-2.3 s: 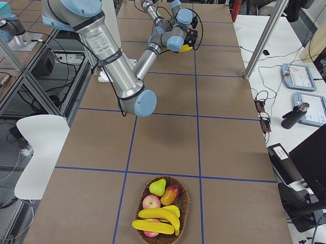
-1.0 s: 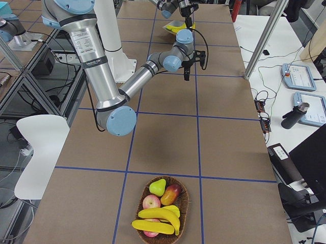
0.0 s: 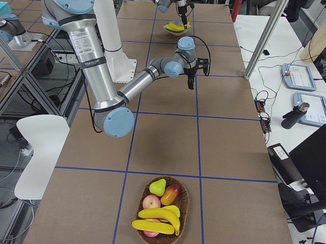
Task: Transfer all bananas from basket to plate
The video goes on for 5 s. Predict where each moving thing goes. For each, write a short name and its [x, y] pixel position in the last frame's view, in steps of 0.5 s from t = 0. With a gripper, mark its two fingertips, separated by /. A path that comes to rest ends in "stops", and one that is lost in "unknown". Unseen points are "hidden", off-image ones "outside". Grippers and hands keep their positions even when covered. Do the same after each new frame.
robot's left gripper: [185, 28]/[186, 29] [184, 29]/[184, 30] [182, 28]/[183, 30] [183, 29]/[183, 30] [183, 29]/[183, 30] [183, 27]/[184, 30] [183, 24]/[184, 26] [185, 18]/[184, 21] stops
robot's right gripper: [193, 78]/[192, 89] [194, 80]/[193, 91] [194, 80]/[193, 91] [194, 80]/[193, 91] [194, 80]/[193, 91] [194, 80]/[193, 91] [194, 80]/[193, 91] [195, 90]/[195, 101] [192, 118]/[193, 131] [183, 152]/[183, 167] [171, 186]/[169, 206]

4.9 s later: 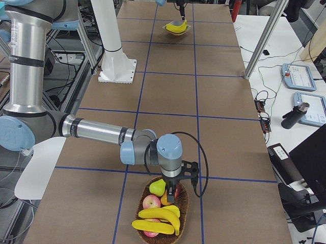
straighter yellow banana: [153, 226] [153, 226] [153, 226] [153, 226] [153, 226] [153, 226] [158, 225] [168, 222] [177, 220] [192, 189] [208, 152]
robot's left gripper: [184, 17]/[184, 20] [184, 17]/[184, 20] [185, 17]/[184, 21] [185, 18]/[184, 21] [185, 18]/[184, 21] [185, 18]/[184, 21] [185, 18]/[185, 21] [185, 18]/[185, 21] [186, 19]/[186, 21] [192, 21]/[193, 23] [195, 29]/[198, 29]
robot's right gripper: [173, 180]/[172, 200] [161, 204]/[159, 227] [156, 211]/[153, 234] [151, 212]/[147, 235] [150, 214]/[146, 234] [150, 216]/[147, 233] [151, 219]/[150, 229] [158, 223]/[157, 233] [169, 215]/[168, 226] [192, 180]/[192, 189] [212, 141]/[212, 148]

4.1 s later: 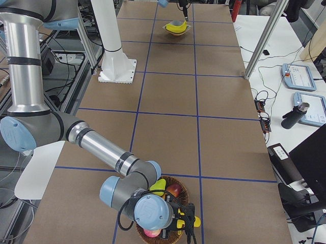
straighter yellow banana: [179, 220] [195, 182] [211, 145] [228, 108] [223, 85] [211, 69] [201, 59] [193, 52] [186, 47] [183, 42] [183, 41]
robot's left gripper: [187, 19]/[187, 22] [193, 22]/[195, 23] [195, 31]/[198, 31] [194, 39]/[197, 39] [192, 44]/[195, 44] [190, 47]/[194, 44] [191, 46]/[195, 41] [192, 44]/[197, 37] [194, 44]/[200, 36] stops
robot's right gripper: [172, 211]/[171, 221] [197, 173]/[196, 182] [214, 135]/[214, 142] [223, 104]/[224, 111] [218, 82]/[217, 88] [206, 65]/[205, 70] [198, 55]/[196, 60] [188, 48]/[186, 53] [182, 43]/[181, 48] [179, 38]/[178, 42] [180, 36]/[179, 40]

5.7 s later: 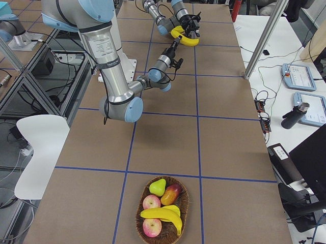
straighter yellow banana: [184, 40] [184, 40] [185, 40] [185, 40] [183, 40] [182, 39] [182, 35] [182, 31] [182, 29] [181, 26] [179, 24]
robot's left gripper: [193, 46]/[198, 37] [192, 46]/[197, 39] [191, 46]/[195, 40] [190, 46]/[194, 41] [190, 46]/[193, 42] [188, 46]/[190, 43] [188, 39]/[189, 38] [186, 37]/[186, 36] [185, 34]/[185, 35] [186, 30]/[186, 31] [183, 27]/[183, 28]
robot's right gripper: [181, 36]/[180, 40] [181, 36]/[180, 40] [181, 36]/[180, 40] [181, 36]/[180, 40] [181, 36]/[179, 43] [182, 43]/[180, 52] [188, 54]/[188, 66] [194, 65]/[195, 78] [201, 74]/[202, 88] [203, 83]/[204, 96] [206, 90]/[208, 104]

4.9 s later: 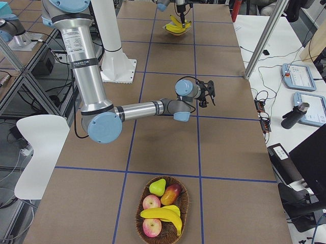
straighter yellow banana: [179, 24] [178, 26] [176, 28] stops
robot's left gripper: [183, 27]/[184, 28] [180, 30]/[181, 31] [179, 31]/[180, 33] [179, 31]/[179, 32] [178, 31]/[179, 33] [179, 27]/[180, 29] [181, 20]/[183, 22] [183, 23]/[184, 25] [182, 28]/[182, 30] stops
robot's right gripper: [206, 89]/[207, 103] [206, 91]/[208, 105] [205, 92]/[207, 106] [205, 92]/[207, 106] [205, 91]/[207, 105] [205, 90]/[207, 104] [205, 92]/[207, 106] [212, 106]/[215, 121] [217, 136]/[220, 153] [194, 171]/[194, 190] [169, 194]/[168, 215]

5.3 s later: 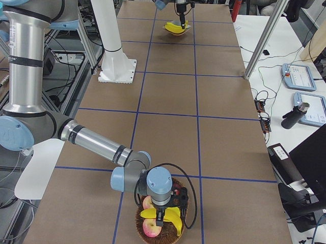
curved yellow banana: [164, 216] [164, 216] [164, 216] [165, 215] [172, 204] [187, 181] [201, 154] [211, 117] [220, 83] [211, 69] [201, 56]
robot's left gripper: [183, 27]/[183, 30] [182, 27]/[183, 29] [182, 27]/[183, 29] [183, 26]/[183, 28] [182, 26]/[183, 28] [182, 26]/[183, 28] [185, 29]/[186, 31] [188, 32]/[191, 34] [190, 33]/[194, 34] [194, 36]/[198, 34] [194, 38]/[200, 33]
robot's right gripper: [163, 199]/[161, 220] [159, 203]/[157, 224] [158, 204]/[155, 224] [158, 205]/[156, 218] [162, 201]/[160, 211] [176, 180]/[174, 190] [196, 143]/[196, 152] [211, 106]/[212, 114] [211, 78]/[211, 84] [197, 60]/[197, 66] [188, 47]/[188, 54]

